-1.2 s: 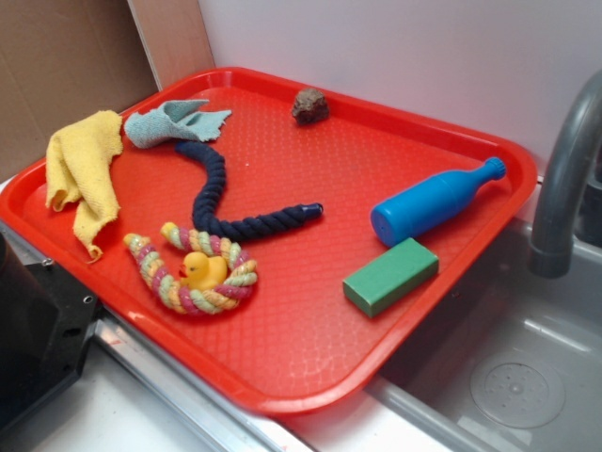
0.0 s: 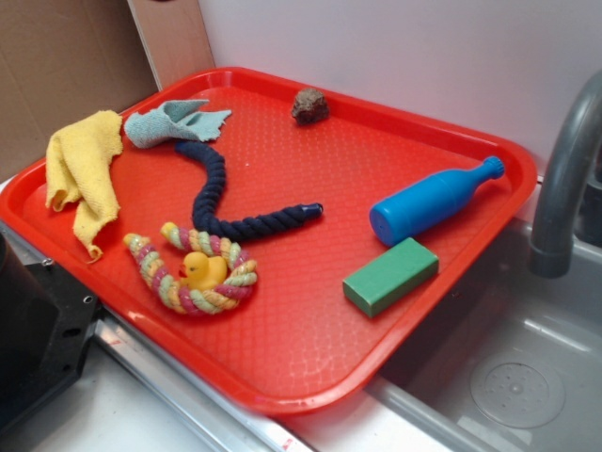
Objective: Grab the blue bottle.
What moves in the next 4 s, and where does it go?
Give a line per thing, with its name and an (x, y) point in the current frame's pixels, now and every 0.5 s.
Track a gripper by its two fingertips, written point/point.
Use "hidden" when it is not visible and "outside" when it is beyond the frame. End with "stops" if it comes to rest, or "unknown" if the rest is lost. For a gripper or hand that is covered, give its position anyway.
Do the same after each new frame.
blue plastic bottle: (432, 202) (432, 202) (432, 202) (432, 205) (423, 201) (402, 183) (411, 198) (412, 197) (417, 213)
green rectangular block: (390, 276) (390, 276) (390, 276) (390, 276) (355, 288) (284, 311) stops
robot's right gripper: outside (313, 71)/(355, 113) (357, 123)/(395, 164) (430, 183)/(466, 234) (350, 199)/(381, 238) (318, 174)/(335, 195) (357, 109)/(376, 141) (388, 174)/(411, 217) (396, 201)/(417, 242)

